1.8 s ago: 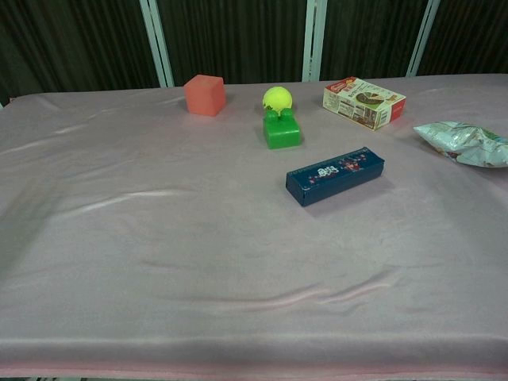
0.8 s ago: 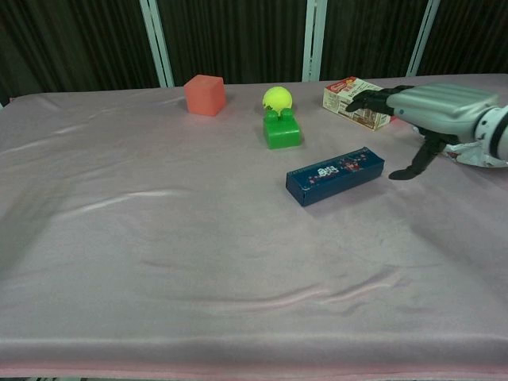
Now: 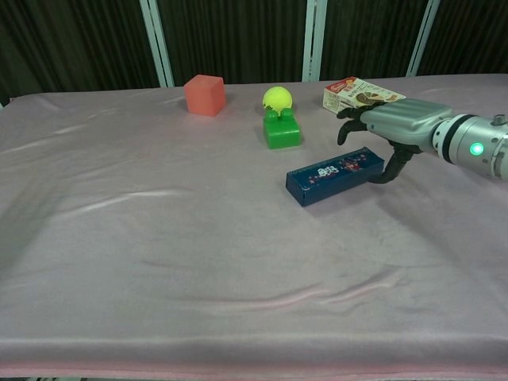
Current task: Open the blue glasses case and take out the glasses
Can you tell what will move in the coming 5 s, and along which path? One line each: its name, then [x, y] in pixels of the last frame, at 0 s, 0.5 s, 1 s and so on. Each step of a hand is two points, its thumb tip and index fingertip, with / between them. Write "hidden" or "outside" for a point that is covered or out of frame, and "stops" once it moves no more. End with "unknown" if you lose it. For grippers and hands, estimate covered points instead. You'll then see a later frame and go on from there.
blue glasses case: [335, 176] [335, 176] [337, 177] [335, 177] [333, 174] [329, 171] [327, 170] [320, 176] [312, 205] [327, 228] [353, 221]
wire-rimmed glasses: hidden hidden hidden hidden hidden hidden hidden hidden hidden [333, 209] [342, 200]
silver and black robot hand: [368, 179]/[340, 144] [363, 174]/[345, 156] [366, 173]/[348, 156] [351, 163]/[338, 148] [333, 152]/[325, 141] [312, 140]/[297, 116] [316, 165]/[295, 147] [319, 198]/[297, 185] [358, 227]/[331, 212] [403, 229]/[373, 216] [398, 195]/[374, 186]

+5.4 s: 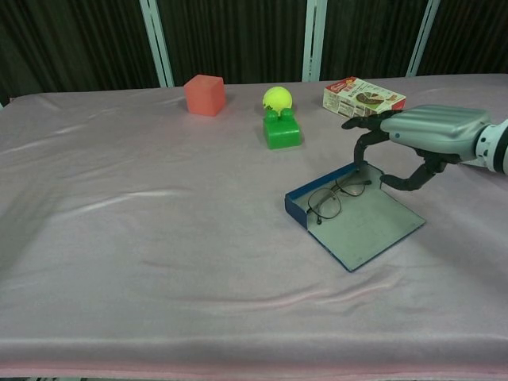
blue glasses case: [352, 215] [352, 215] [352, 215] [352, 214] [347, 206] [328, 188] [325, 174] [346, 165] [367, 163] stops
wire-rimmed glasses: [337, 196] [337, 196] [337, 196] [337, 195] [334, 187] [331, 184] [344, 211] [354, 226] stops
silver and black robot hand: [381, 178]/[360, 168] [337, 182]/[320, 169] [329, 185]/[316, 174] [330, 183]/[322, 175] [328, 175]/[321, 166] [315, 155]/[309, 145] [316, 141]/[310, 130] [335, 137]/[327, 115] [355, 144]/[340, 94] [359, 191]/[332, 166] [361, 220]/[347, 205]

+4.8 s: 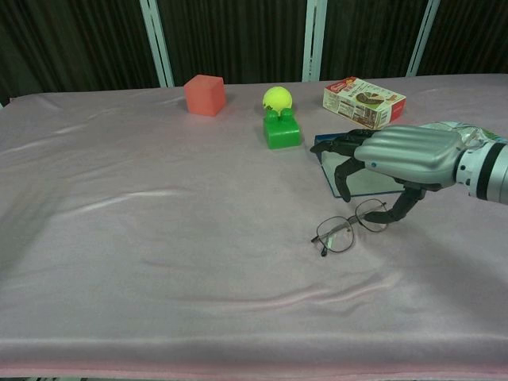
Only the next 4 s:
wire-rimmed glasses: [354, 226] [354, 226] [354, 226] [355, 227] [312, 209] [240, 193] [221, 195] stops
silver and black robot hand: [364, 217]/[348, 200] [357, 224]/[346, 212] [352, 221]/[350, 215] [351, 220]/[352, 216] [310, 203]/[313, 198] [236, 188]/[233, 177] [239, 184]/[218, 148] [277, 175]/[243, 120] outside

